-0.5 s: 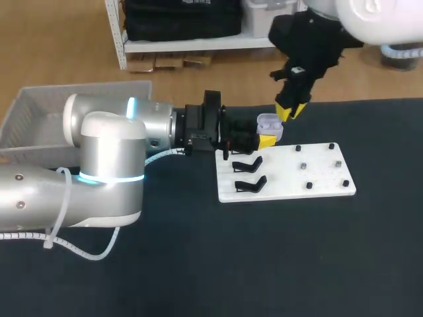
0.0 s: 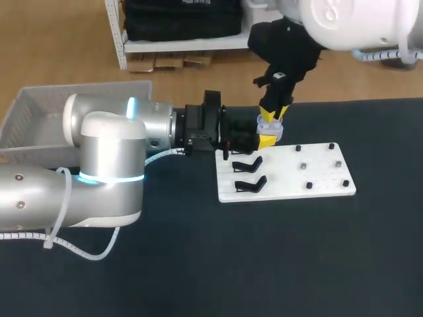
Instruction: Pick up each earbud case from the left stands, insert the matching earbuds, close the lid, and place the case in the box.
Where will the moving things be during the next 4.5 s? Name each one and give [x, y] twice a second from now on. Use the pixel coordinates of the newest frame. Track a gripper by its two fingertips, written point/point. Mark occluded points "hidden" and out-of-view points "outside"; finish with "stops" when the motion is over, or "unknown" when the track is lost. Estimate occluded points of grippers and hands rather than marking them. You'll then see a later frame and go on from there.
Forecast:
lavender earbud case: [270, 129] [270, 129] [270, 129] [270, 129] [270, 129] [270, 129] [270, 129] [270, 129] [268, 127] [229, 114]
lavender earbud: [273, 122] [271, 124] [268, 127] [268, 127] [267, 128] [266, 127] [266, 126] [266, 126] hidden hidden
robot's left gripper: [273, 131]/[274, 139] [273, 131]/[274, 139] [273, 131]/[274, 139] [273, 131]/[274, 139] [273, 131]/[275, 139] [273, 131]/[275, 139] [273, 131]/[274, 139] [273, 131]/[274, 139] [273, 131]/[274, 139] [239, 109]/[241, 118]
robot's right gripper: [269, 121]/[275, 119] [264, 126]/[269, 123] [265, 127]/[271, 125] [265, 128]/[270, 125] [265, 130]/[271, 126] [264, 126]/[275, 121] [264, 104]/[277, 100] [269, 115]/[281, 111] [271, 119]/[284, 115] [282, 114]/[317, 121]

